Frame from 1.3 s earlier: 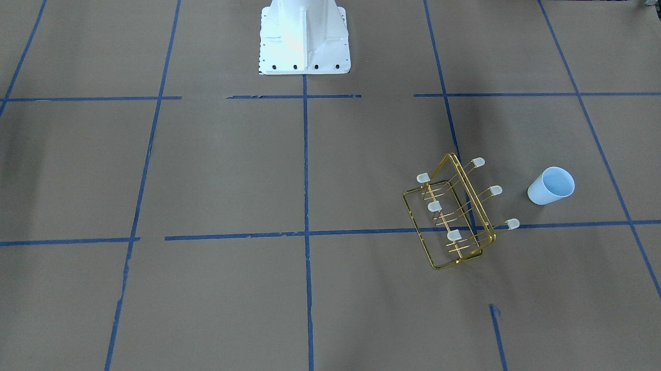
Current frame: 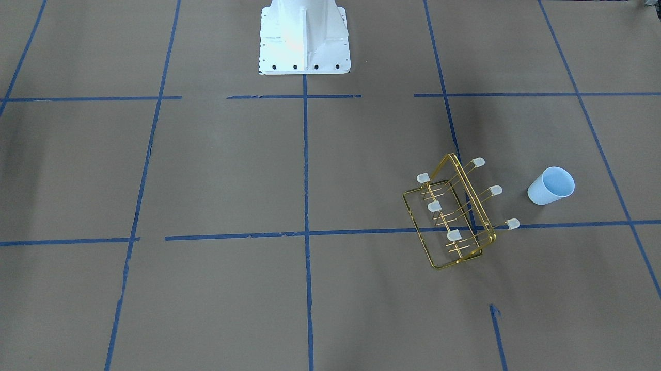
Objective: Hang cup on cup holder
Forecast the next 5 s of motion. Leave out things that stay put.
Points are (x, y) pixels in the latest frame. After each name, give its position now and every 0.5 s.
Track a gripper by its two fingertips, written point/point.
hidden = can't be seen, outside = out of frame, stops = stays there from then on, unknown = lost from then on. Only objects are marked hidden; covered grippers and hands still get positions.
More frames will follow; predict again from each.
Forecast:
robot's left gripper: outside outside outside outside outside outside outside/(621, 159) (615, 157)/(574, 156) (600, 151)/(564, 154) (592, 155)/(560, 162) (579, 154)/(547, 160)

